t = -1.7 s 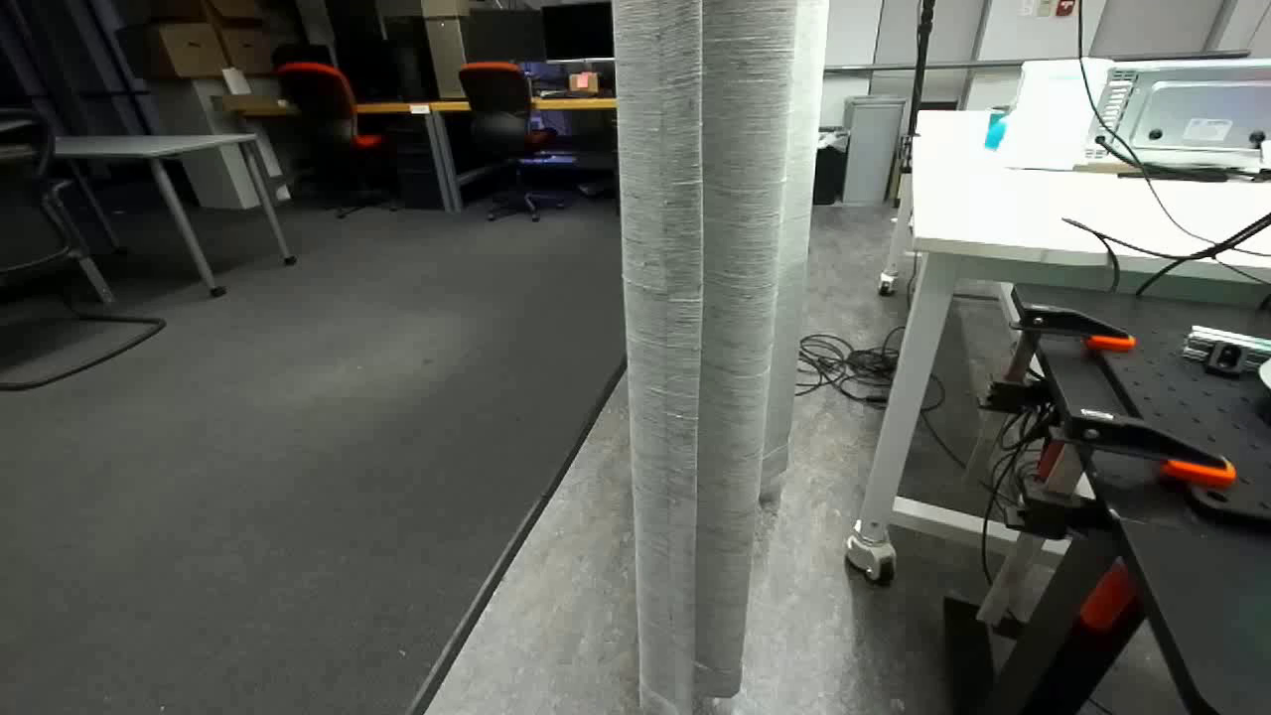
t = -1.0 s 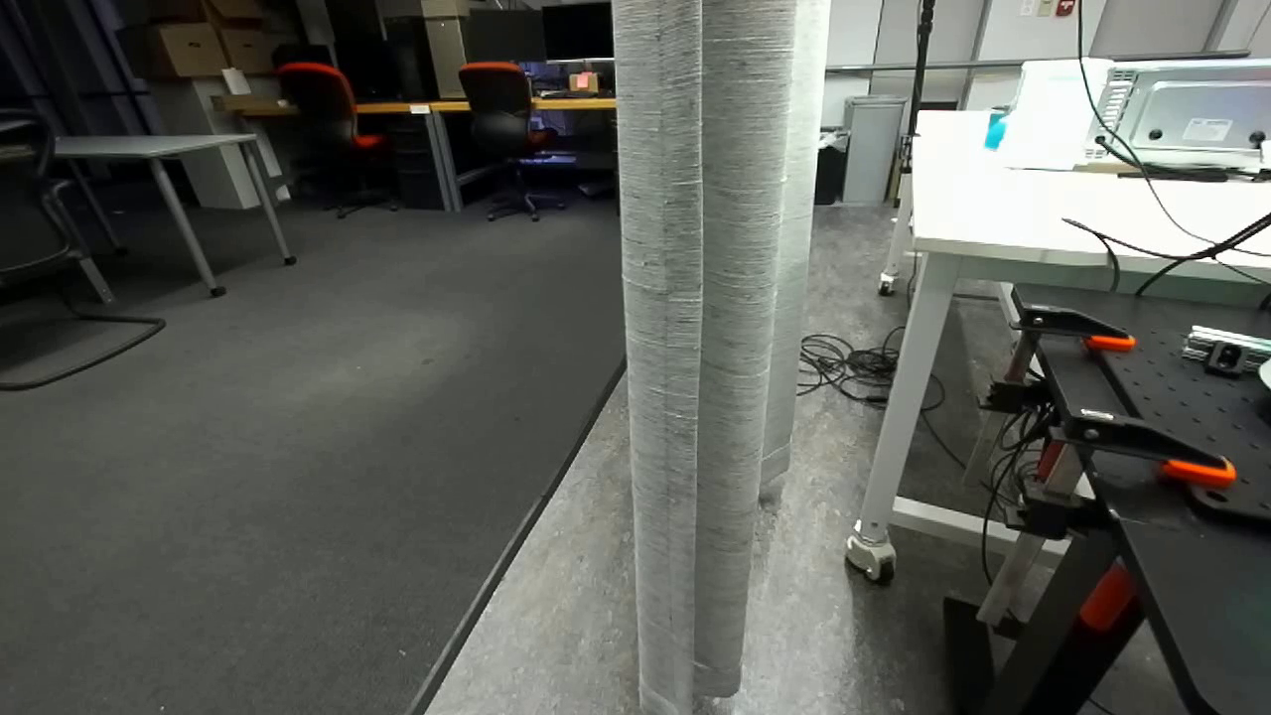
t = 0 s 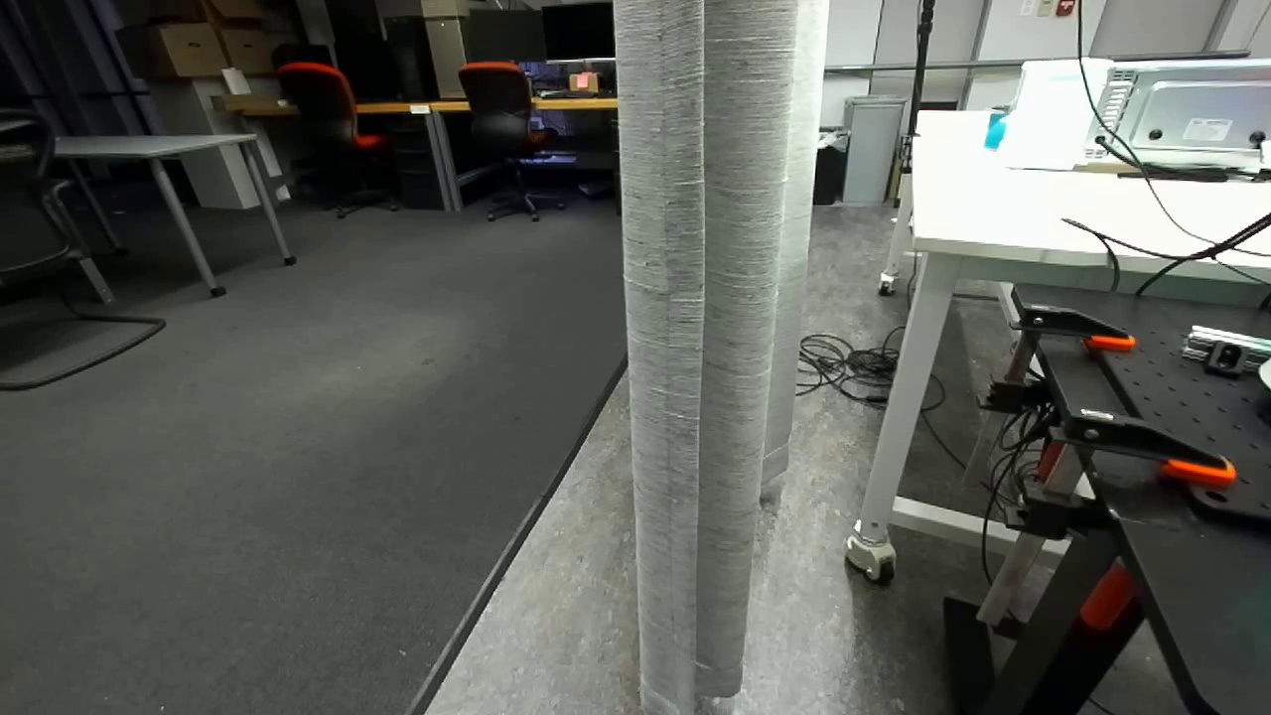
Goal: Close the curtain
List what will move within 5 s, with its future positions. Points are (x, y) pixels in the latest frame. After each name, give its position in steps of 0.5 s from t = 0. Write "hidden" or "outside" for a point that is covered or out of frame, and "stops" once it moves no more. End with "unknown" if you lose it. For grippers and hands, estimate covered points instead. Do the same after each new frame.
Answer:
light grey fabric curtain: (713, 314) (712, 314) (711, 314) (710, 314) (707, 314) (705, 314) (698, 314) (688, 313) (686, 312) (687, 313) (668, 317)

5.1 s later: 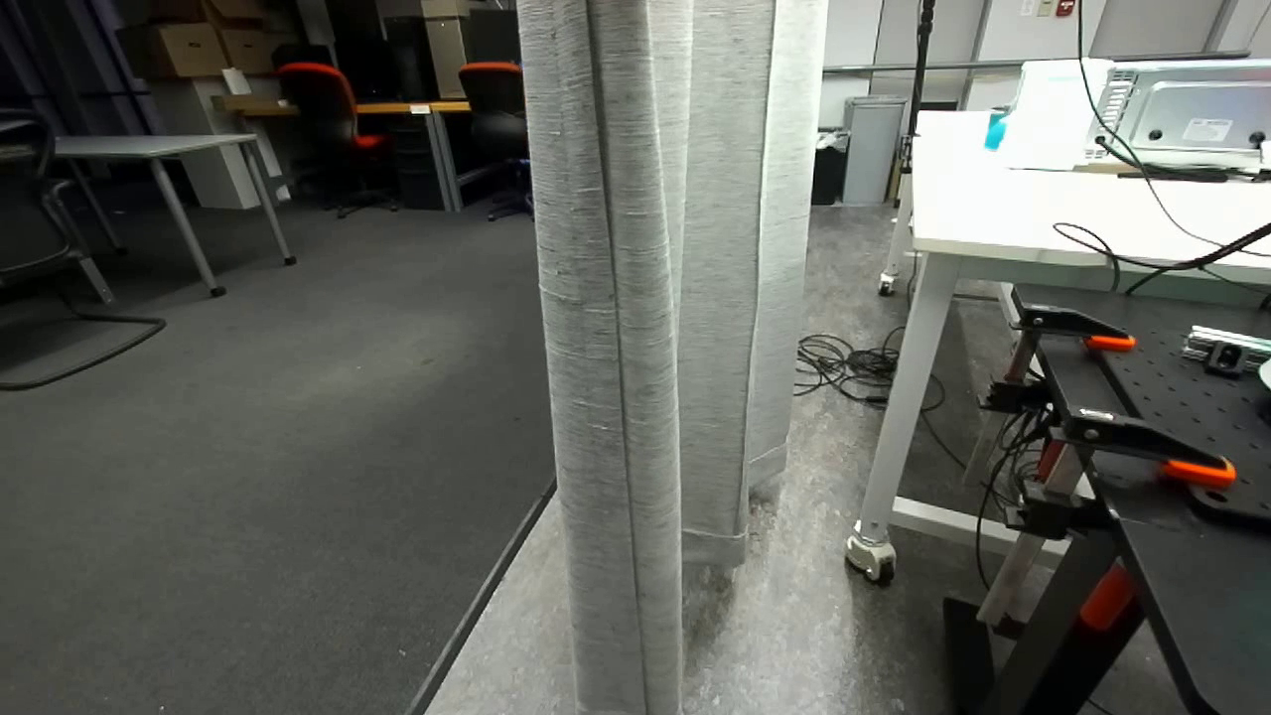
light grey fabric curtain: (661, 318) (630, 320) (613, 320) (593, 320) (572, 324) (572, 326) (578, 322) (584, 318) (598, 318) (607, 316) (594, 314)

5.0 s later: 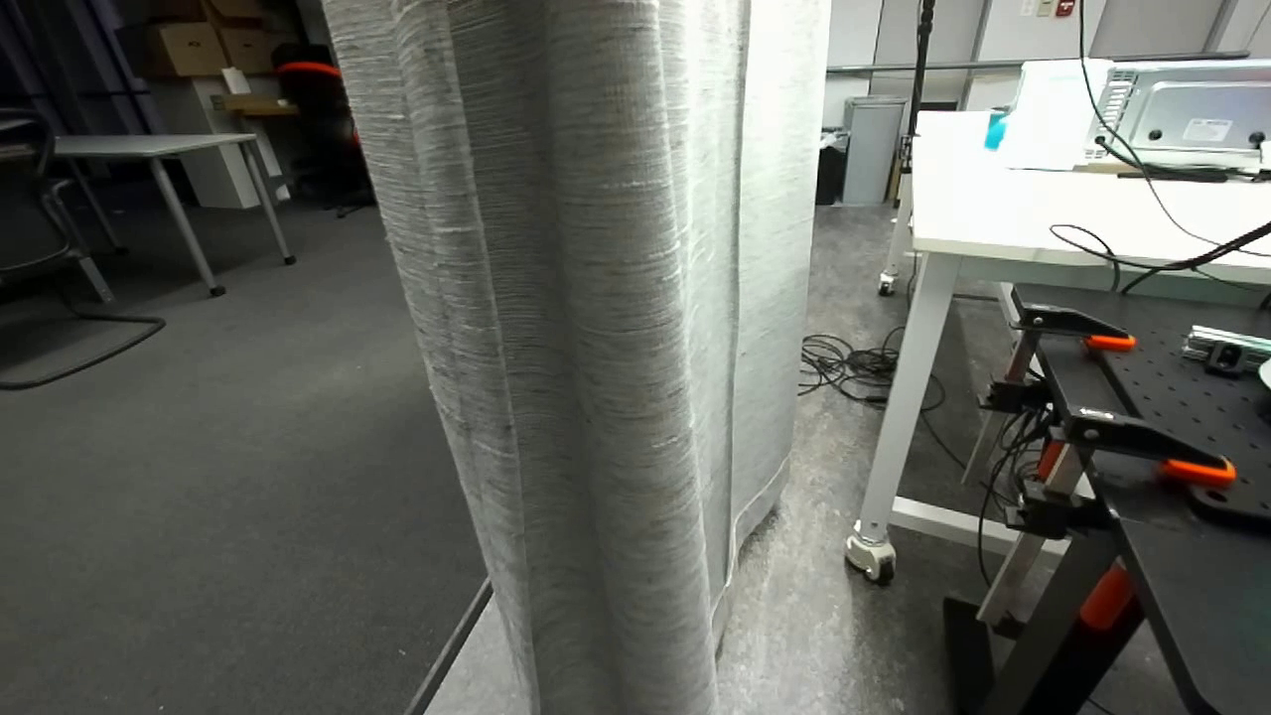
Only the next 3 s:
light grey fabric curtain: (594, 314) (583, 314) (566, 312) (561, 312) stops

